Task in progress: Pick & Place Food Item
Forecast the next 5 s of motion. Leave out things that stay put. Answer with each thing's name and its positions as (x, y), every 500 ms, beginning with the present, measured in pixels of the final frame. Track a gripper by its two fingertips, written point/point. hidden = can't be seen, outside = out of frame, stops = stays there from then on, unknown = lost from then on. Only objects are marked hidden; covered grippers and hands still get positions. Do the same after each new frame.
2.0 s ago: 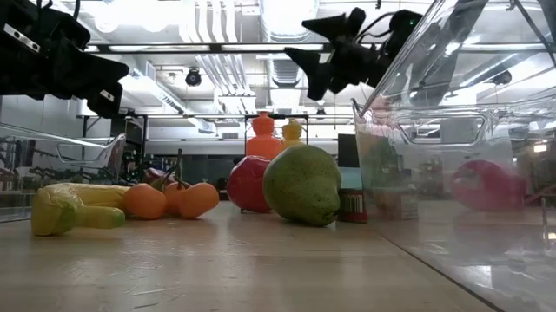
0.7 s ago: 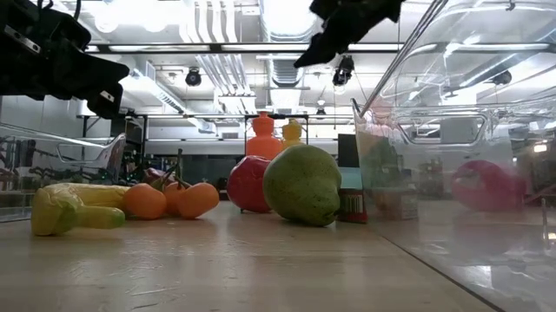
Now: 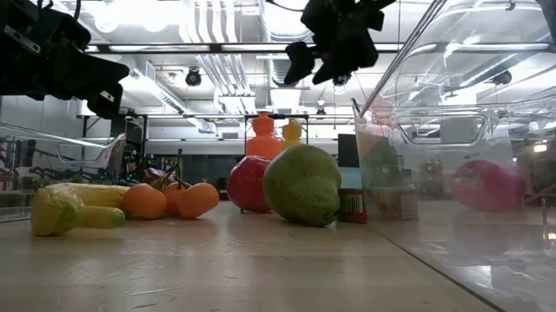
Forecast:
robot's right gripper: (312, 80)/(286, 81) (309, 122)/(276, 113) (312, 161)/(276, 152) (309, 177)/(271, 166) (311, 186)/(273, 176) (308, 187)/(280, 179) (306, 186)/(279, 179) (302, 184)/(277, 176) (300, 181)/(275, 173) (300, 181)/(275, 172) (300, 188)/(274, 180)

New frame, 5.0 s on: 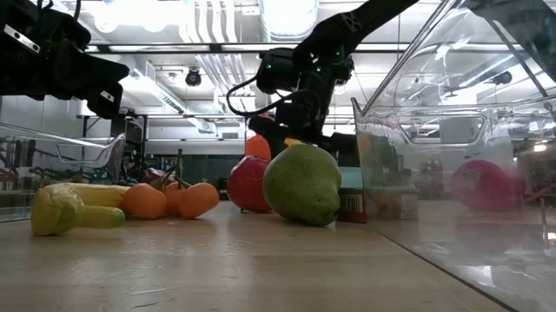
green water bottle: hidden hidden hidden hidden hidden (297, 162) (291, 123) (281, 99) (280, 96) (285, 113) (284, 122)
robot's right gripper: (300, 188)/(274, 180) (298, 194)/(272, 184) (297, 193)/(275, 186) (296, 193)/(275, 186) (295, 185)/(274, 177) (285, 153)/(268, 147) (271, 96)/(259, 93) (263, 59)/(253, 63) (274, 40)/(270, 46) (280, 65)/(278, 73) (281, 72)/(279, 79)

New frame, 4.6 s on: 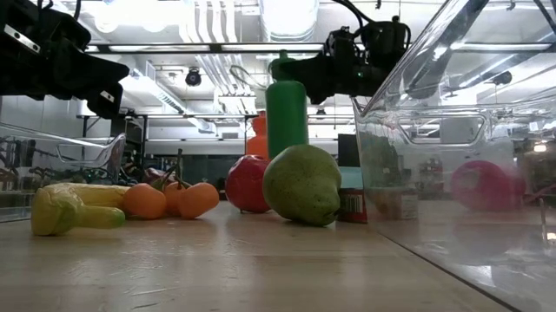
green water bottle: (287, 116) (283, 124) (280, 132) (279, 132) (278, 131) (277, 136) (275, 150) (275, 155) stops
robot's right gripper: (280, 66)/(278, 74) (282, 75)/(280, 81) (273, 87)/(273, 93) (272, 98)/(272, 104) (271, 94)/(271, 101) (272, 87)/(273, 94) (270, 101)/(272, 108) (269, 106)/(271, 114) (268, 108)/(271, 118) (268, 107)/(270, 117) (268, 99)/(271, 110)

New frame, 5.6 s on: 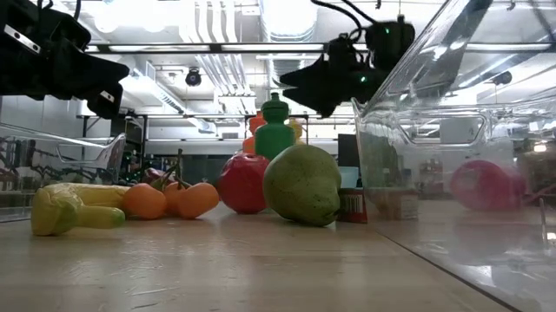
robot's right gripper: (280, 78)/(282, 92) (337, 82)/(354, 98) (411, 106)/(444, 117) (482, 131)/(528, 133) (482, 141)/(525, 145) (489, 142)/(531, 143) (478, 161)/(518, 165) (482, 184)/(523, 187) (471, 200)/(512, 203) (462, 200)/(502, 204) (470, 201)/(496, 204)

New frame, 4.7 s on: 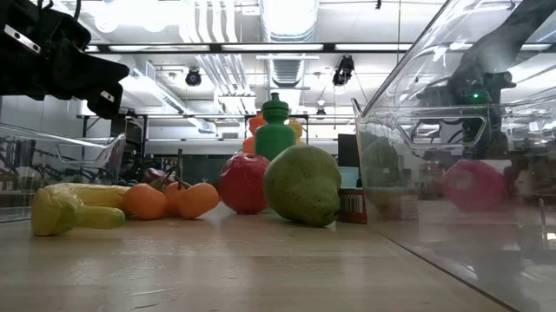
pink water bottle: (475, 185) (477, 185) (479, 185) (482, 184) (481, 180) (481, 179) (481, 182) (480, 185) (482, 184) stops
robot's right gripper: (464, 200)/(503, 204) (470, 201)/(496, 204) (471, 201)/(497, 204) (471, 201)/(500, 204) (473, 204)/(504, 206) (477, 206)/(507, 208) stops

